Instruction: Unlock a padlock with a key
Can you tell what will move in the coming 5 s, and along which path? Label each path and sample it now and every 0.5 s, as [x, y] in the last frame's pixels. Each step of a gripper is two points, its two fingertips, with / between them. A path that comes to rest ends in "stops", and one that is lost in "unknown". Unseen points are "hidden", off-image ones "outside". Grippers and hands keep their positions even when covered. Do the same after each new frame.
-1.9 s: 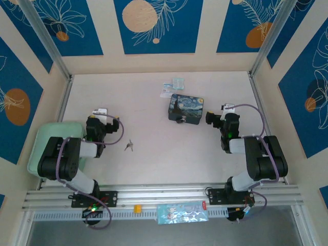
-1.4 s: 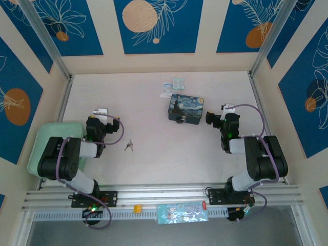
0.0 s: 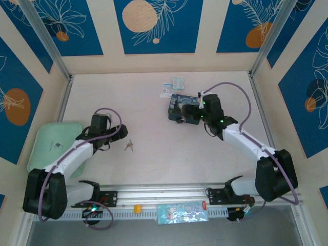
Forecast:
bunch of small silver keys: [129, 146] [136, 146] [146, 142] [146, 142] hidden hidden [156, 134] [153, 129] [150, 126] [147, 124] [146, 124]
left gripper: [125, 129]/[125, 130] [141, 143]/[141, 143] [148, 137]/[149, 137] [127, 115]/[127, 116] [127, 117]/[127, 117] [127, 118]/[127, 119] [137, 121]/[138, 122] [144, 119]/[145, 120] [144, 117]/[145, 127] [146, 115]/[146, 131] [148, 115]/[149, 131]
right gripper: [184, 109]/[184, 109] [168, 118]/[168, 119] [168, 122]/[168, 123] [143, 134]/[144, 135] [146, 137]/[146, 138] [148, 140]/[149, 141] [157, 132]/[157, 133] [153, 128]/[153, 129] [151, 125]/[151, 126] [148, 123]/[148, 124] [147, 124]/[147, 125]

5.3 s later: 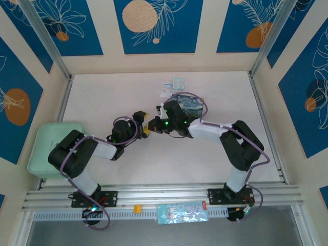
bunch of small silver keys: [147, 125] [149, 127] [149, 127] [151, 126] [152, 125] [153, 124] [152, 121] [153, 119] [156, 116] stops
left gripper: [148, 114]/[149, 131] [148, 119]/[148, 128] [148, 125]/[148, 126] [150, 123]/[150, 124] [153, 121]/[153, 122] [153, 117]/[153, 118] [153, 115]/[153, 116] [154, 113]/[154, 114] stops
right gripper: [148, 125]/[148, 126] [150, 127]/[150, 128] [151, 127]/[151, 128] [153, 125]/[153, 127] [155, 122]/[154, 126] [152, 123]/[152, 125] [151, 122]/[151, 124] [151, 120]/[151, 121] [154, 119]/[154, 120] [155, 118]/[155, 119] [157, 117]/[157, 119]

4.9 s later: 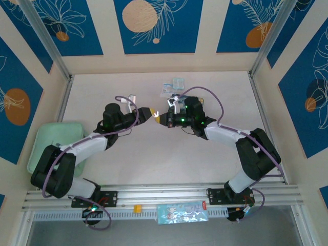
bunch of small silver keys: [156, 115] [154, 117] [152, 119] [152, 121] [152, 122] [151, 122] [152, 122] [157, 117] [157, 116] stops
blue Starry Night tin box: [186, 109] [186, 109] [186, 109] [186, 109] [178, 109] [161, 110] [155, 111] stops
small black padlock: hidden hidden [180, 121] [180, 121] [174, 122] [162, 124] [157, 126] stops
left gripper: [154, 111]/[154, 112] [152, 112]/[152, 113] [150, 113]/[150, 114] [150, 114]/[150, 115] [151, 116]/[151, 117] [150, 117]/[150, 118] [150, 116]/[150, 117] [156, 112]/[156, 114] [156, 111]/[156, 112] stops
right gripper: [155, 118]/[155, 119] [163, 113]/[164, 115] [171, 107]/[173, 110] [183, 104]/[187, 109] [185, 103]/[189, 108] [167, 102]/[172, 106] [161, 104]/[165, 108] [161, 114]/[163, 117] [159, 114]/[160, 117] [158, 114]/[158, 116] [156, 114]/[156, 115]

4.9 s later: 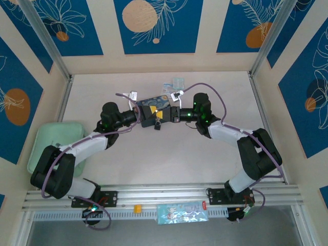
bunch of small silver keys: [157, 113] [157, 113] [156, 114] [156, 115] [163, 119] [172, 121] [173, 122] [174, 121] [176, 122] [172, 123] [168, 124]
blue Starry Night tin box: [155, 111] [155, 111] [155, 111] [155, 111] [155, 111] [155, 111] [155, 110] [156, 108] [155, 106] [155, 105] [156, 104]
left gripper: [156, 109]/[156, 110] [155, 109]/[155, 110] [155, 109]/[155, 110] [155, 108]/[155, 113] [154, 120]/[154, 125] [157, 121]/[159, 128] [155, 119]/[159, 124] [155, 117]/[159, 121] [158, 115]/[162, 119] [161, 114]/[162, 119] [163, 113]/[162, 119]
right gripper: [156, 114]/[156, 115] [156, 113]/[156, 114] [156, 113]/[156, 114] [157, 112]/[157, 113] [165, 118]/[165, 119] [173, 120]/[173, 121] [175, 121]/[175, 122] [175, 120]/[175, 121] [177, 121]/[177, 122] [173, 122]/[173, 123] [170, 123]/[170, 124]

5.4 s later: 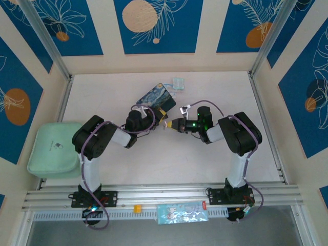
blue Starry Night tin box: [156, 103] [156, 103] [156, 103] [156, 103] [155, 102] [155, 102] [154, 103] [154, 103] [150, 103] stops
small black padlock: [164, 116] [164, 116] [164, 116] [163, 116] [163, 116] [163, 116] [162, 117] [162, 118] [160, 117] [159, 117] [158, 118]
left gripper: [165, 113]/[162, 119] [165, 113]/[162, 119] [165, 113]/[162, 119] [164, 113]/[162, 119] [164, 113]/[162, 119] [164, 112]/[162, 119] [163, 114]/[161, 120] [162, 115]/[160, 121] [160, 114]/[159, 120] [157, 112]/[158, 118] [158, 109]/[156, 119]
right gripper: [167, 124]/[167, 125] [167, 122]/[167, 123] [167, 122]/[167, 123] [167, 123]/[167, 124] [166, 122]/[166, 123] [166, 122]/[166, 123] [167, 120]/[167, 121] [167, 122]/[167, 123] [168, 123]/[168, 124] [170, 123]/[170, 124] [172, 120]/[172, 121]

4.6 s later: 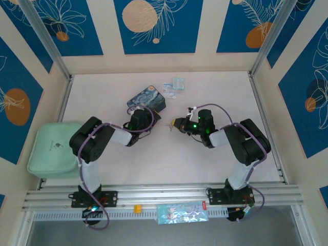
bunch of small silver keys: [170, 127] [171, 123] [166, 119] [164, 118] [169, 118] [169, 120] [168, 121] [167, 121] [168, 119] [173, 121] [176, 121]
left gripper: [156, 112]/[157, 118] [159, 108]/[156, 119] [162, 109]/[160, 119] [162, 110]/[161, 117] [166, 109]/[166, 111] [168, 108]/[167, 110] [167, 108]/[167, 109] [167, 108]/[167, 109] [166, 106]/[163, 114] [158, 111]/[157, 119] [156, 115]/[160, 124]
right gripper: [171, 122]/[171, 124] [172, 119]/[172, 120] [166, 116]/[166, 117] [163, 114]/[163, 115] [167, 111]/[167, 112] [164, 114]/[164, 116] [165, 116]/[165, 117] [166, 117]/[166, 118] [168, 117]/[168, 118] [173, 119]/[173, 120] [174, 119]/[174, 120]

